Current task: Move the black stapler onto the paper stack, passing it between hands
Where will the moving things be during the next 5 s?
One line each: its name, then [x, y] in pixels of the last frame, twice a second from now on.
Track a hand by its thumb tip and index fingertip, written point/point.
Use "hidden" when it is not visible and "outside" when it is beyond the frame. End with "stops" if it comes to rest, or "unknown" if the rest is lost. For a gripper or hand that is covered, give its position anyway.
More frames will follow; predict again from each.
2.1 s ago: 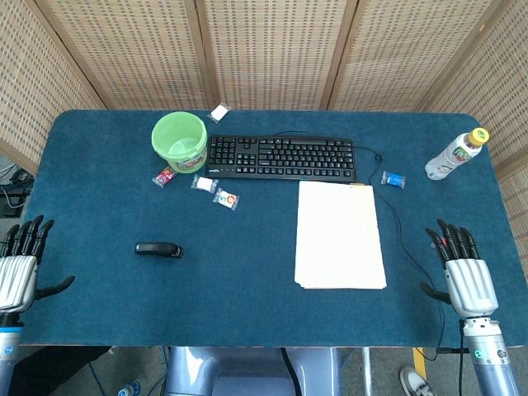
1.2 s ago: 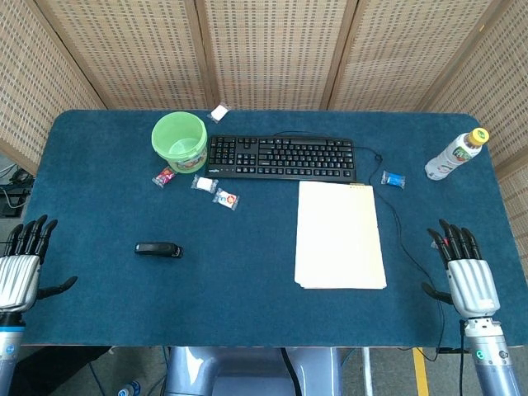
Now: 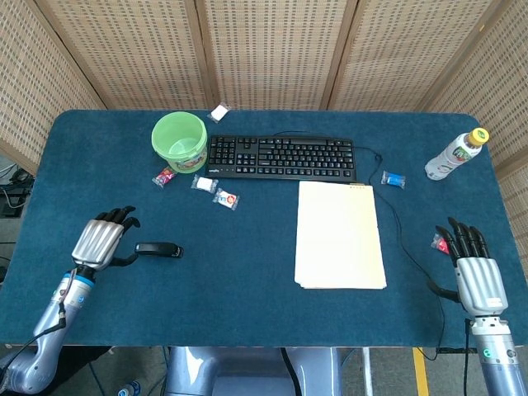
black stapler: [158, 250] [158, 250] [158, 250] [161, 247] [181, 224] [229, 211] [272, 221] [283, 231] [279, 238] stops
left robot hand: [137, 255]/[139, 225] [154, 258]/[157, 233] [165, 260]/[167, 239] [171, 256]/[171, 241] [189, 237]/[193, 219] [238, 225]/[243, 211] [279, 234]/[288, 223] [289, 245]/[298, 232] [287, 249]/[300, 220] [250, 243]/[269, 199] [152, 236]/[154, 179]
right robot hand: [428, 281]/[436, 226] [430, 281]/[441, 225] [431, 280]/[443, 224] [432, 279]/[445, 223] [435, 278]/[449, 222] [442, 276]/[457, 221] [452, 273]/[470, 219] [453, 272]/[473, 219] [451, 273]/[471, 219] [448, 275]/[465, 220] [437, 279]/[450, 224]

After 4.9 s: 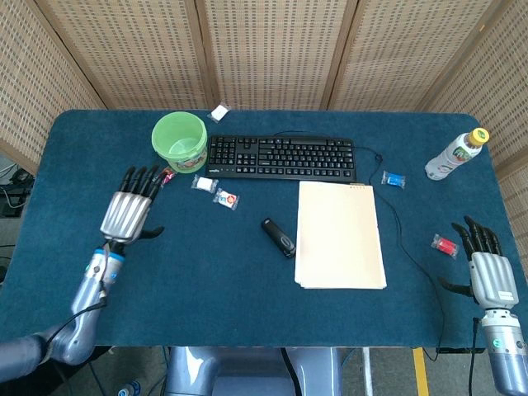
black stapler: [279, 238] [279, 238] [279, 238] [279, 238] [279, 238] [279, 238] [279, 238] [279, 238] [280, 235] [281, 238] [302, 227]
left robot hand: [163, 229]/[167, 172] [108, 265]/[100, 210] [93, 267]/[81, 212] [87, 264]/[71, 208] [83, 262]/[67, 207] [82, 262]/[65, 206] [83, 262]/[67, 206] [85, 262]/[69, 207] [87, 263]/[73, 208] [90, 265]/[76, 210] [90, 265]/[77, 210]
right robot hand: [439, 278]/[452, 224] [430, 280]/[441, 226] [373, 273]/[379, 220] [285, 266]/[279, 214] [276, 257]/[275, 209] [274, 259]/[273, 213] [275, 259]/[276, 216] [280, 253]/[281, 215] [285, 249]/[290, 225] [293, 250]/[295, 229] [311, 240]/[317, 222]

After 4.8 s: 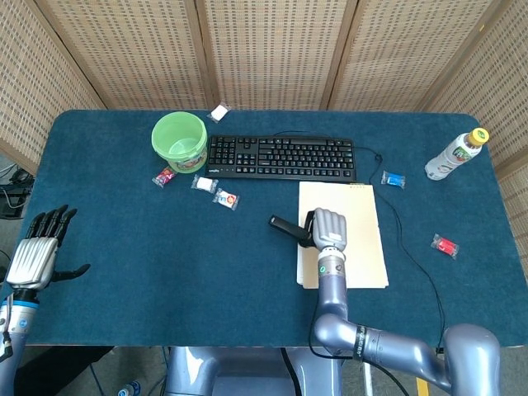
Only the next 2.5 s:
black stapler: [291, 229] [319, 224] [332, 230] [337, 235] stops
left robot hand: [90, 265]/[77, 210] [91, 266]/[78, 210] [92, 267]/[81, 212] [92, 267]/[80, 212] [90, 266]/[76, 211] [82, 269]/[65, 214]
right robot hand: [300, 243]/[306, 224] [326, 237]/[334, 220] [339, 243]/[348, 225] [349, 252]/[359, 222] [368, 249]/[384, 204] [396, 259]/[410, 205]

